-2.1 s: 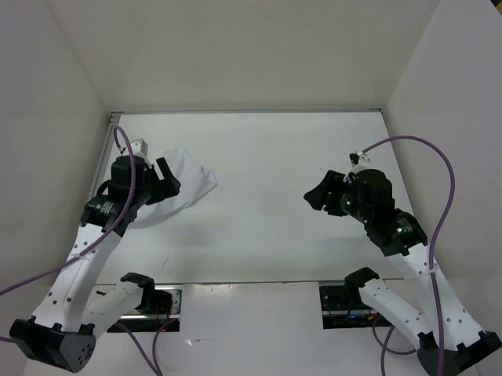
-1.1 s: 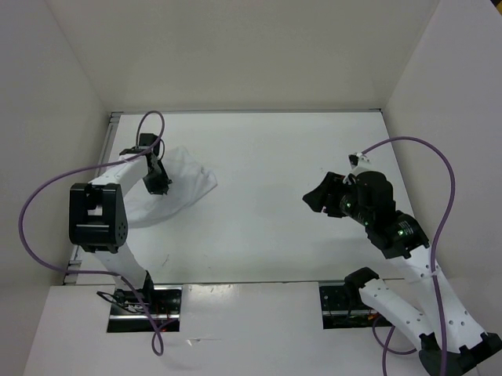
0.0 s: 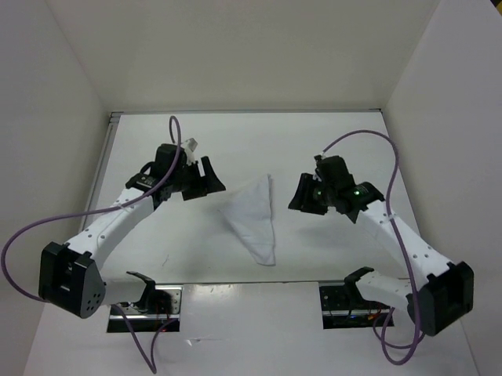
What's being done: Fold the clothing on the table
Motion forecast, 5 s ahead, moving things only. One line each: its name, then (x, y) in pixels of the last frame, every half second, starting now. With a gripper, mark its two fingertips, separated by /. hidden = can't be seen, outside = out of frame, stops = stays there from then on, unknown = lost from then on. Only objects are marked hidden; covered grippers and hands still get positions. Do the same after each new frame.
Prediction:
white cloth: (253, 217) (253, 217) (251, 213) (257, 204) (263, 197) (263, 191) (271, 185) (281, 188) (284, 189) (278, 186) (269, 182)
robot's left gripper: (207, 193)/(224, 187) (206, 193)/(224, 188) (203, 191)/(221, 186) (201, 206)/(218, 200) (202, 206)/(218, 200) (202, 207)/(218, 201) (226, 222)/(243, 219) (259, 221)/(272, 217) (274, 226)/(282, 221) (284, 220)/(284, 220) (265, 182)/(265, 182)
robot's right gripper: (289, 207)/(299, 209) (269, 246)/(279, 248) (266, 256)/(266, 256) (287, 165)/(287, 165) (255, 193)/(255, 193) (284, 153)/(284, 153) (324, 181)/(324, 181) (328, 185)/(328, 185) (330, 187)/(330, 187) (328, 188)/(328, 188) (333, 185)/(333, 185)

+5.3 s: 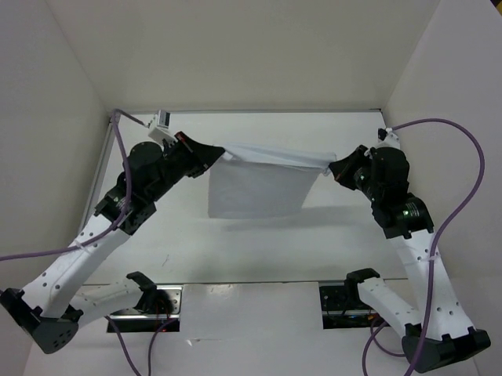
white cloth: (264, 179) (270, 190) (257, 216) (262, 206) (266, 200) (267, 202) (268, 204) (267, 206) stops
robot's left gripper: (222, 148)/(222, 148) (217, 174)/(217, 174) (201, 180)/(201, 180) (219, 175)/(219, 175) (223, 169)/(223, 169) (232, 193)/(232, 193) (227, 204)/(227, 204) (225, 213)/(225, 213) (218, 226)/(226, 222) (229, 191)/(229, 191) (249, 195)/(249, 195)
robot's right gripper: (332, 164)/(332, 164) (326, 172)/(326, 172) (319, 197)/(319, 197) (305, 174)/(305, 174) (307, 171)/(307, 171) (312, 193)/(312, 193) (316, 204)/(316, 204) (311, 211)/(311, 211) (310, 215)/(317, 217) (309, 193)/(311, 194) (263, 209)/(263, 209)

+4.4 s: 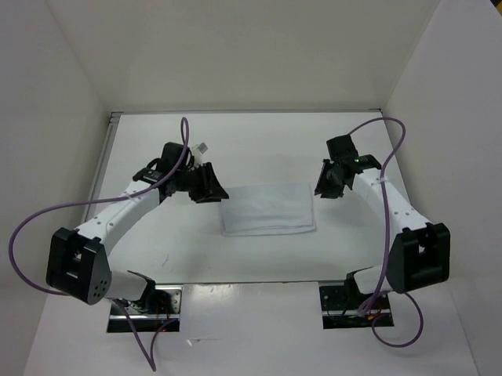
robot's left gripper: (221, 199)/(228, 197) (247, 191)/(247, 191) (246, 199)/(246, 199) (246, 198)/(246, 198) (247, 198)/(247, 198) (225, 180)/(239, 176) (211, 213)/(227, 208) (219, 216)/(224, 214) (232, 214)/(232, 214) (230, 216)/(230, 216) (228, 217)/(228, 217)
robot's right gripper: (316, 194)/(320, 196) (266, 207)/(266, 207) (259, 204)/(259, 204) (262, 216)/(262, 216) (269, 230)/(269, 230) (264, 191)/(265, 191) (274, 191)/(275, 191) (276, 190)/(277, 190) (275, 188)/(275, 188) (277, 195)/(277, 195) (272, 194)/(272, 194)

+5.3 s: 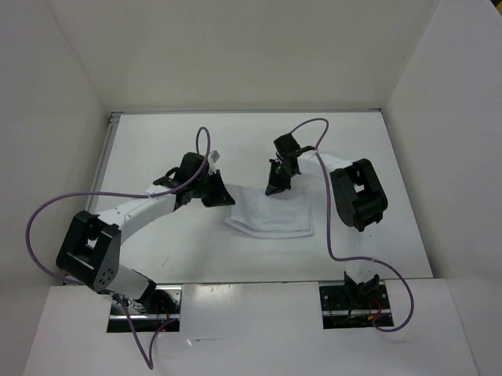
robot's left gripper: (234, 202)/(234, 202) (257, 199)/(257, 199) (275, 208)/(275, 208) (278, 208)/(278, 208) (284, 204)/(284, 204) (280, 209)/(291, 205) (267, 191)/(278, 189) (258, 221)/(262, 220) (259, 221)/(263, 219) (235, 204)/(238, 203) (239, 202)/(239, 202)
robot's right gripper: (266, 194)/(266, 194) (246, 199)/(246, 199) (241, 202)/(241, 202) (281, 177)/(281, 177) (292, 201)/(292, 201) (288, 204)/(288, 204) (298, 186)/(299, 187) (267, 183)/(272, 184) (264, 191)/(268, 192) stops

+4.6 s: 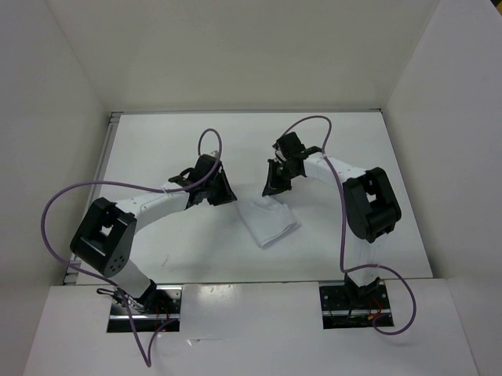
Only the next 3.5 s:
robot's left gripper: (233, 199)/(236, 198) (240, 205)/(240, 205) (242, 202)/(242, 202) (239, 204)/(239, 204) (245, 198)/(249, 197) (232, 214)/(244, 210) (219, 220)/(233, 217) unknown
robot's right gripper: (264, 194)/(264, 194) (267, 192)/(267, 192) (278, 185)/(278, 185) (287, 184)/(289, 185) (274, 179)/(277, 180) (279, 208)/(282, 209) (286, 192)/(292, 194) unknown

